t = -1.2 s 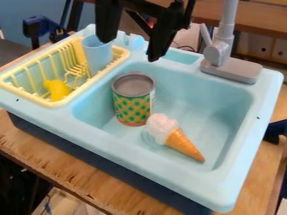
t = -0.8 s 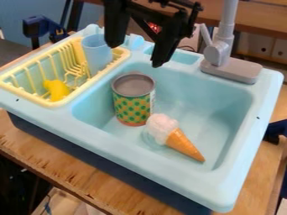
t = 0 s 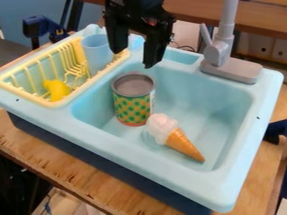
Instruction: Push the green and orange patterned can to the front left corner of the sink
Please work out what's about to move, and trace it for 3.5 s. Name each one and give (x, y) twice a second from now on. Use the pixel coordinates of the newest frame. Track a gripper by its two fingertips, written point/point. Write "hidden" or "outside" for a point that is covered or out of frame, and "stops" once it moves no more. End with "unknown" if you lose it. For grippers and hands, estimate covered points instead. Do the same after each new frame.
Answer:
green and orange patterned can: (134, 99) (134, 99) (134, 99) (134, 99) (132, 101) (128, 103) (121, 111) (113, 119)
black robot gripper: (117, 53)/(148, 68) (130, 49)/(160, 63) (137, 61)/(166, 73) (141, 69)/(169, 81) (139, 75)/(166, 88) (134, 81)/(160, 94) (120, 85)/(149, 95) (107, 89)/(138, 97)

